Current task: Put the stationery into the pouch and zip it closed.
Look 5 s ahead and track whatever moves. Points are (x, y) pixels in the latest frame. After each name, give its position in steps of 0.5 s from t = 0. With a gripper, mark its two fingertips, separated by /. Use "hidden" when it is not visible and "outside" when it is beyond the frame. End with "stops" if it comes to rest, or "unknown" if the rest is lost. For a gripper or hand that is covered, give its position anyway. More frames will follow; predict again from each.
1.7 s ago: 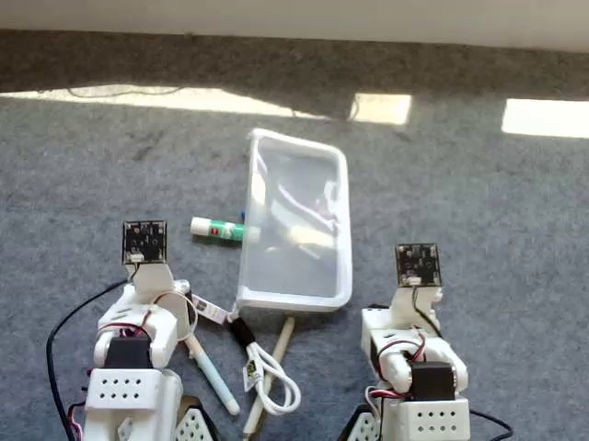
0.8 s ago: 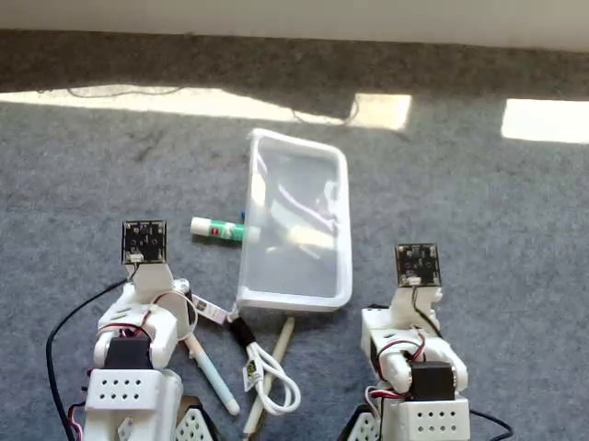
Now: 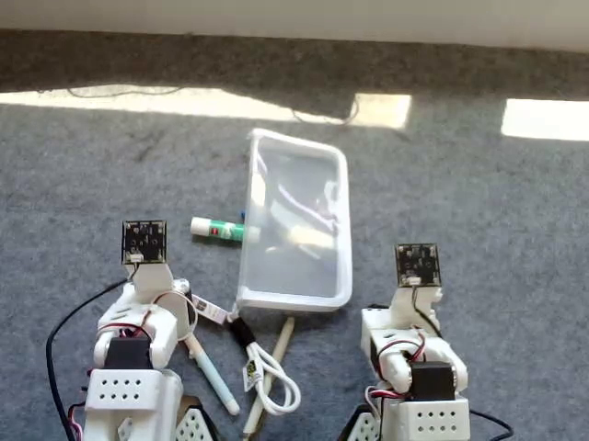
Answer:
translucent mesh zipper pouch: (296, 222) (296, 222) (296, 222) (296, 222) (296, 222) (295, 221) (294, 218) (294, 219) (295, 220) (297, 214) (299, 209)
left gripper: (158, 287)/(166, 287) (146, 281)/(153, 281) (133, 275)/(140, 274) (122, 277)/(130, 276) (113, 283)/(121, 283) (111, 285)/(129, 282) (111, 285)/(141, 279) (111, 285)/(144, 278) (111, 285)/(144, 278) (111, 284)/(154, 275) (111, 284)/(164, 272)
right gripper: (374, 306)/(383, 306) (381, 298)/(389, 298) (387, 291)/(396, 289) (357, 286)/(370, 280) (301, 283)/(322, 269) (266, 302)/(291, 284) (236, 327)/(264, 305) (234, 333)/(256, 317) (238, 335)/(253, 325) (240, 318)/(254, 309) (243, 301)/(255, 293)

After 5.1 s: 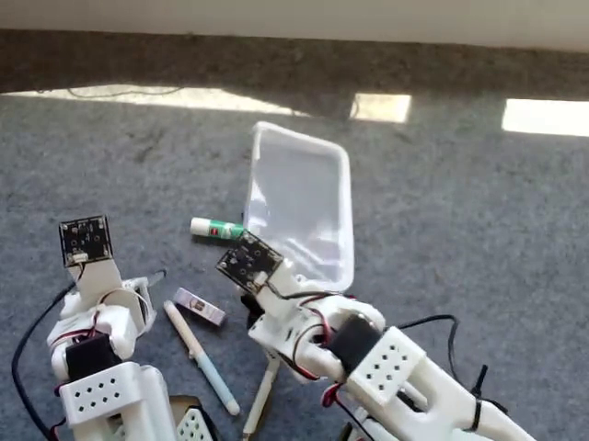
translucent mesh zipper pouch: (299, 208) (305, 203) (311, 198) (314, 195) (312, 192) (300, 191) (295, 191) (311, 191) (308, 190) stops
left gripper: (110, 284)/(166, 271) (138, 268)/(203, 266) (166, 251)/(240, 261) (186, 239)/(261, 254) (194, 233)/(259, 243) (198, 227)/(237, 232) (185, 223)/(199, 222) (176, 223)/(200, 223) (192, 225)/(234, 231) (201, 226)/(255, 234) (202, 229)/(255, 238)
right gripper: (243, 298)/(255, 289) (255, 288)/(267, 279) (266, 279)/(280, 270) (273, 277)/(287, 267) (273, 286)/(286, 275) (276, 287)/(290, 277) (290, 273)/(304, 264) (299, 262)/(314, 254) (291, 268)/(306, 258) (283, 275)/(298, 264) (278, 280)/(292, 270)

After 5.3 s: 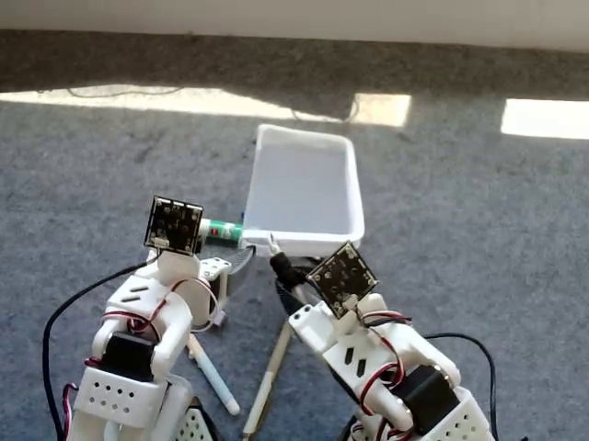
translucent mesh zipper pouch: (303, 191) (305, 192) (288, 193) (258, 194) (223, 195) (185, 194) (145, 195) (112, 201) stops
blue-capped pen: (287, 241) (287, 241) (287, 241) (287, 241) (287, 241) (287, 241) (287, 241) (287, 241) (287, 241) (294, 242) (306, 243)
left gripper: (202, 236)/(254, 246) (203, 229)/(256, 239) (196, 226)/(234, 233) (183, 227)/(195, 228) (153, 228)/(161, 228) (121, 229)/(129, 227) (86, 230)/(95, 228) (50, 233)/(58, 231) stops
right gripper: (277, 279)/(292, 269) (280, 285)/(295, 274) (284, 285)/(300, 273) (291, 279)/(307, 266) (306, 264)/(323, 252) (325, 249)/(357, 235) (338, 237)/(384, 221) (321, 237)/(364, 223) (276, 244)/(311, 226) (257, 242)/(290, 223) (277, 231)/(293, 221)

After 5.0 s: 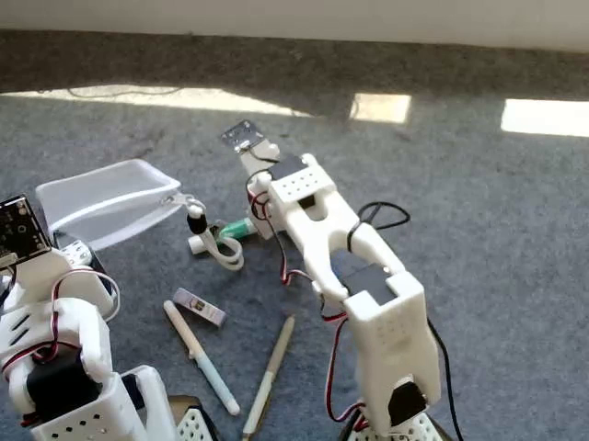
translucent mesh zipper pouch: (109, 202) (109, 202) (135, 195) (170, 185) (171, 182) (172, 178) (173, 177) (175, 182) (182, 189) (183, 188) (184, 183)
blue-capped pen: (306, 243) (313, 247) (319, 246) (340, 226) (290, 197) (240, 167) (191, 142) (173, 150) (182, 168) (192, 179) (197, 185)
left gripper: (50, 233)/(58, 231) (50, 233)/(58, 231) (68, 213)/(77, 210) (98, 183)/(107, 181) (99, 179)/(108, 177) (100, 174)/(109, 173) (100, 172)/(109, 170) (102, 172)/(111, 170) (107, 172)/(116, 170) stops
right gripper: (277, 231)/(293, 221) (291, 228)/(302, 221) (295, 221)/(306, 214) (318, 197)/(332, 190) (268, 172)/(287, 162) (217, 147)/(242, 134) (167, 124)/(195, 110) (149, 135)/(173, 121) (163, 155)/(185, 143) (177, 172)/(196, 161) (187, 190)/(205, 175)

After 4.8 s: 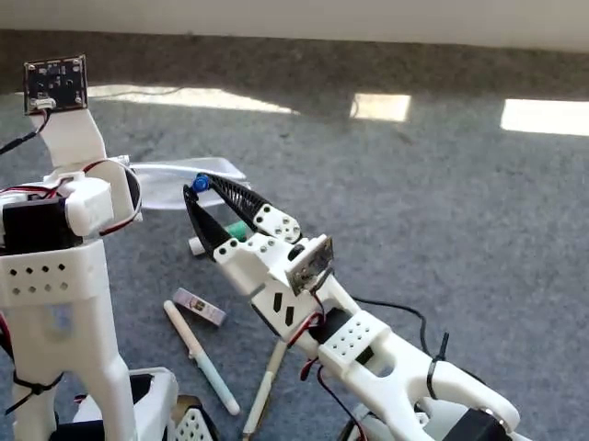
translucent mesh zipper pouch: (182, 184) (187, 182) (176, 181) (166, 180) stops
blue-capped pen: (199, 186) (195, 184) (190, 181) (184, 178) stops
left gripper: (106, 172)/(115, 170) (109, 172)/(119, 170) (100, 173)/(109, 171) (90, 174)/(100, 172) (87, 175)/(96, 172) (87, 175)/(96, 172) (88, 179)/(97, 176) stops
right gripper: (186, 186)/(202, 174) (189, 197)/(209, 176) (199, 204)/(218, 183) (209, 211)/(228, 190) (230, 234)/(250, 217) (253, 265)/(275, 255) (263, 297)/(290, 293) (269, 320)/(298, 321) (269, 329)/(297, 333) (269, 332)/(294, 337) (270, 327)/(289, 331)

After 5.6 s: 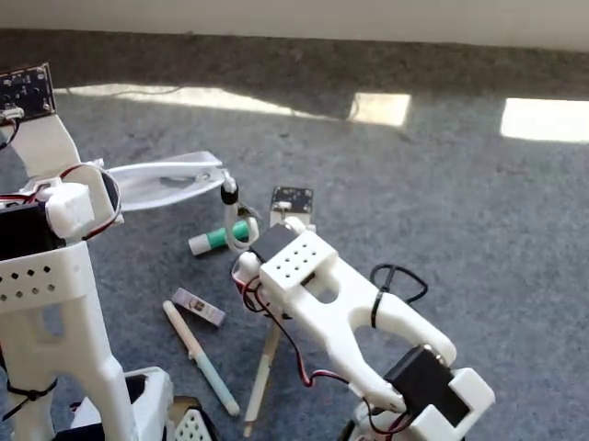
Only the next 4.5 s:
beige pen: (264, 369) (263, 348) (257, 316) (245, 269) (230, 223) (203, 179) (176, 136) (179, 153) (164, 179) (158, 186)
right gripper: (271, 321)/(283, 323) (268, 298)/(281, 301) (262, 266)/(276, 267) (249, 218)/(267, 217) (234, 172)/(255, 168) (207, 133)/(230, 128) (179, 95)/(205, 88) (180, 123)/(201, 117) (167, 165)/(180, 155) (170, 177)/(193, 158)

